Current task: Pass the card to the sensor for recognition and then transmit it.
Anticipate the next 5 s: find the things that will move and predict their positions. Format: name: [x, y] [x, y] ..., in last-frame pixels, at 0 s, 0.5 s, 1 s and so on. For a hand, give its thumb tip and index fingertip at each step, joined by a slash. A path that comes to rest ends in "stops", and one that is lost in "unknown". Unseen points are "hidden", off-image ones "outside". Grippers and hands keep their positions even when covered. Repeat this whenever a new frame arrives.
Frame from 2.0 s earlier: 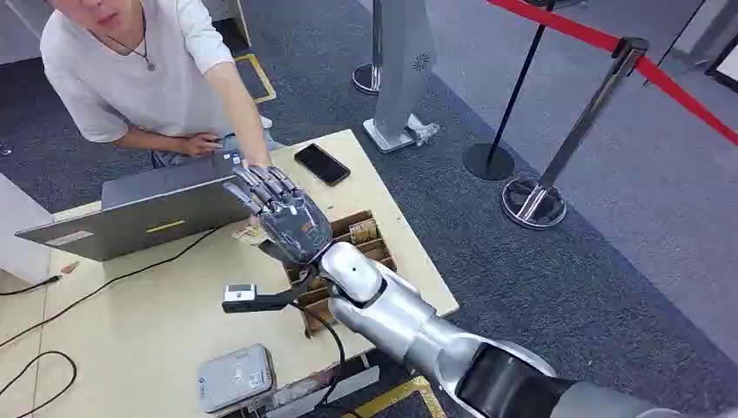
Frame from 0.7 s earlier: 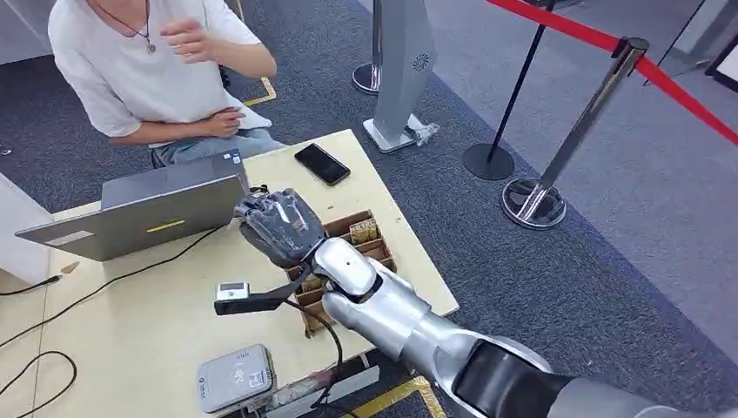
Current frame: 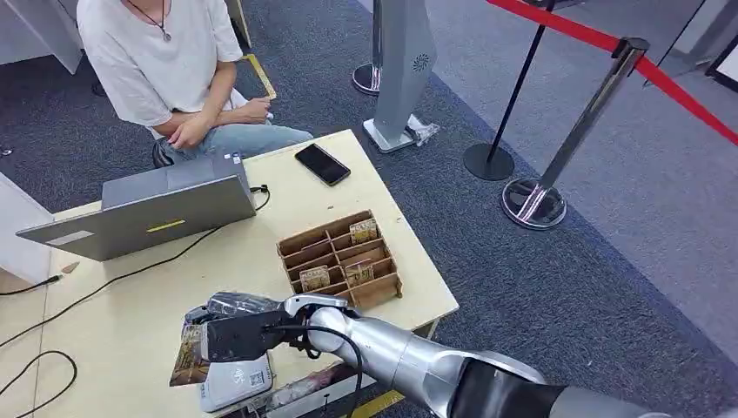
yellow printed card: [191, 356] [202, 388] [212, 385] [218, 381] [221, 375] [219, 369] [209, 361] [205, 342] [217, 333] [223, 333] [220, 339]
grey card reader: [235, 378] [235, 378] [235, 378] [235, 374] [235, 364] [235, 355] stops
robot hand: [198, 342]/[187, 321] [208, 372]/[193, 349] [214, 373]/[199, 353] [219, 372]/[204, 350] [222, 372]/[208, 347] [219, 369]/[210, 341] [209, 353]/[210, 330] [204, 331]/[205, 312] [217, 331]/[204, 307] [221, 336]/[208, 315] [219, 340]/[205, 319]
human hand (person's left) on the right: [175, 132]/[170, 142] [187, 128]/[181, 141] [178, 131]/[172, 143] [169, 133]/[163, 145] [168, 135]/[162, 146] [174, 132]/[169, 144] [181, 128]/[175, 139] [193, 94]/[189, 109] [204, 85]/[191, 107] [217, 130]/[219, 149] [220, 133]/[222, 150]

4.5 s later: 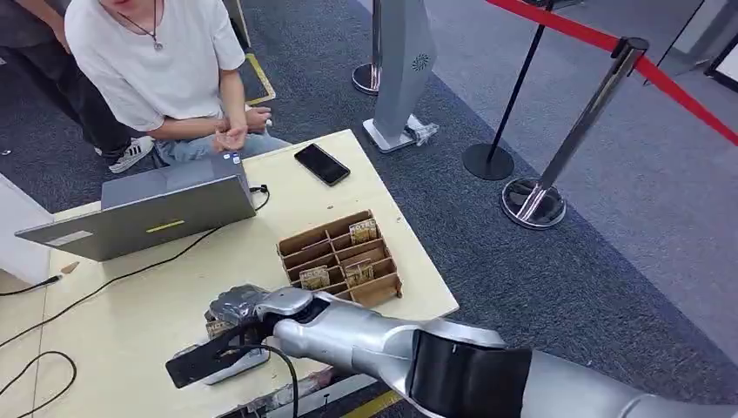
yellow printed card: [223, 333] [220, 339] [218, 345] [216, 351] [216, 357] [214, 358] [205, 330] [193, 270] [184, 173] [178, 124] [174, 120]
robot hand: [221, 336]/[208, 315] [219, 340]/[205, 319] [217, 343]/[202, 323] [216, 347]/[199, 328] [216, 352]/[199, 333] [214, 355]/[198, 337] [205, 329]/[192, 309] [199, 266]/[188, 241] [190, 175]/[182, 152] [191, 145]/[176, 107] [201, 161]/[173, 95]
human hand (person's left) on the right: [217, 130]/[219, 149] [220, 133]/[222, 150] [223, 135]/[225, 151] [226, 137]/[227, 152] [225, 137]/[227, 152] [221, 124]/[224, 141] [212, 96]/[207, 113] [207, 82]/[202, 117] [199, 101]/[200, 130] [190, 114]/[191, 130] [183, 114]/[182, 128]

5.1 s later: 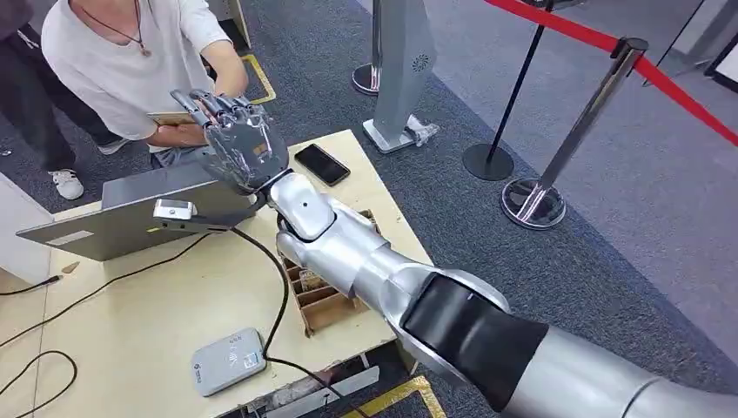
yellow printed card: [173, 119] [183, 129] [192, 138] [191, 145] [190, 148] [195, 149] [201, 150] stops
robot hand: [203, 164]/[173, 92] [195, 193]/[176, 115] [188, 223]/[180, 139] [210, 254]/[207, 170] [248, 269]/[235, 194] [278, 276]/[254, 214] [284, 268]/[272, 242] [301, 267]/[294, 234] [308, 261]/[298, 229] [315, 256]/[302, 224] [317, 254]/[305, 223]
human hand (person's left) on the right: [182, 114]/[180, 127] [186, 124]/[182, 136] [189, 134]/[185, 144] [187, 140]/[185, 151] [188, 142]/[187, 153] [191, 141]/[193, 155] [197, 143]/[191, 150] stops

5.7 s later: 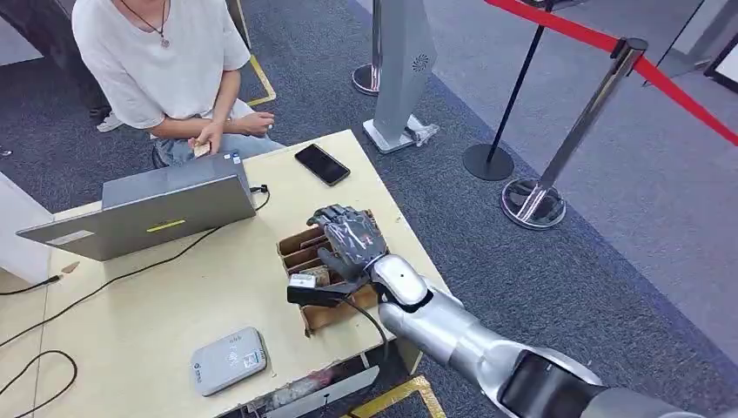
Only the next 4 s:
yellow printed card: [202, 149] [203, 148] [210, 133] [240, 96] [253, 106] [248, 113] [243, 120] [253, 113] [233, 83]
yellow printed card: hidden hidden hidden [303, 222] [278, 166] [272, 138] [265, 110] [263, 98] [235, 80]
robot hand: [319, 252]/[308, 223] [323, 245]/[318, 231] [323, 244]/[318, 231] [315, 216]/[303, 203] [296, 165]/[285, 149] [292, 138]/[282, 119] [287, 111]/[279, 89] [280, 120]/[268, 55] [248, 132]/[244, 48]
human hand (person's left) on the right: [198, 142]/[193, 148] [199, 141]/[194, 148] [204, 127]/[203, 139] [234, 90]/[216, 98] [259, 90]/[234, 113] [258, 90]/[227, 120] [256, 90]/[220, 127] [261, 92]/[246, 120] [229, 75]/[198, 91]
human hand (person's right) on the left: [269, 112]/[274, 118] [269, 112]/[274, 118] [269, 112]/[274, 118] [268, 112]/[274, 118] [266, 114]/[273, 120] [263, 120]/[271, 125] [259, 125]/[269, 129] outside [255, 114]/[262, 120]

